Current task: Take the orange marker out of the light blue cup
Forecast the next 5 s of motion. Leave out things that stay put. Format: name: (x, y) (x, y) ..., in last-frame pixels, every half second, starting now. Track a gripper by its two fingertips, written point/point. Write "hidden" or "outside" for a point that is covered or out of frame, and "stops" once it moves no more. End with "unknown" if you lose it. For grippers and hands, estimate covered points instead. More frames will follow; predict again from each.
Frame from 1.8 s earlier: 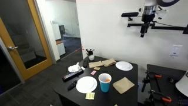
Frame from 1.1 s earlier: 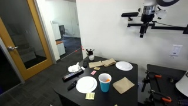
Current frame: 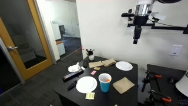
gripper: (134, 39)/(134, 44) (130, 44)/(131, 49) (124, 52)/(124, 58) (120, 59)/(118, 66) (117, 63)/(115, 70) (114, 66)/(112, 74) (114, 66)/(112, 74) (112, 68)/(109, 75) (109, 70)/(106, 77) (109, 73)/(107, 78) (110, 75)/(108, 79)

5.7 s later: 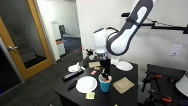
orange marker: (106, 84) (106, 84) (106, 84) (106, 84) (106, 84) (106, 83) (107, 78) (106, 70) (106, 62) (105, 57) (104, 58)
gripper: (109, 76)/(107, 79) (108, 76)/(107, 80) (108, 77)/(107, 81) (108, 78)/(106, 81) (107, 79)/(107, 80) (107, 78)/(106, 80) (108, 73)/(107, 75) (108, 66)/(107, 68) (107, 58)/(106, 59) (107, 52)/(106, 53) (105, 55)/(104, 56)

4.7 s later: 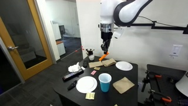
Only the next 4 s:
orange marker: (104, 57) (103, 60) (103, 63) (104, 66) (107, 68) (109, 71) (110, 76) (111, 79) (112, 82)
gripper: (106, 53)/(105, 54) (105, 57)/(104, 58) (105, 61)/(104, 61) (107, 63)/(106, 63) (109, 65)/(109, 65) (111, 67)/(110, 68) (111, 66)/(109, 68) (110, 64)/(108, 68) (111, 58)/(110, 62)

